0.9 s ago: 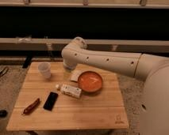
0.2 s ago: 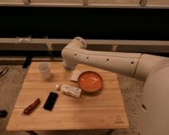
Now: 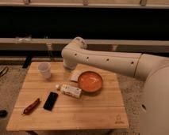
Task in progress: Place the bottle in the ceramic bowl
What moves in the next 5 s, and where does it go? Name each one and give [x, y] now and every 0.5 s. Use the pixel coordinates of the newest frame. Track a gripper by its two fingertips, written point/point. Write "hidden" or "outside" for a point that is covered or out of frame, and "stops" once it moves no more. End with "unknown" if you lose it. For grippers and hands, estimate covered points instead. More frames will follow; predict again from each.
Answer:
robot's right gripper: [64, 80]/[68, 63] [64, 80]/[68, 63] [64, 80]/[68, 63] [64, 79]/[68, 63] [64, 79]/[68, 63] [64, 79]/[68, 63] [62, 85]/[65, 68] [54, 97]/[56, 81] [57, 97]/[61, 82] [62, 96]/[65, 84] [64, 91]/[65, 86]

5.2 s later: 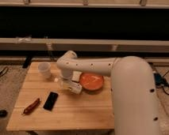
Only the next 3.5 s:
white labeled plastic bottle: [70, 85] [74, 80] [81, 80] [87, 79] [90, 78] [92, 77] stops
robot's right gripper: [65, 86]/[65, 84] [68, 78]/[68, 77] [77, 79]/[77, 79] [81, 79]/[82, 76] [83, 81]/[86, 71] [86, 82]/[90, 69] [87, 80]/[90, 68] [85, 77]/[89, 64]

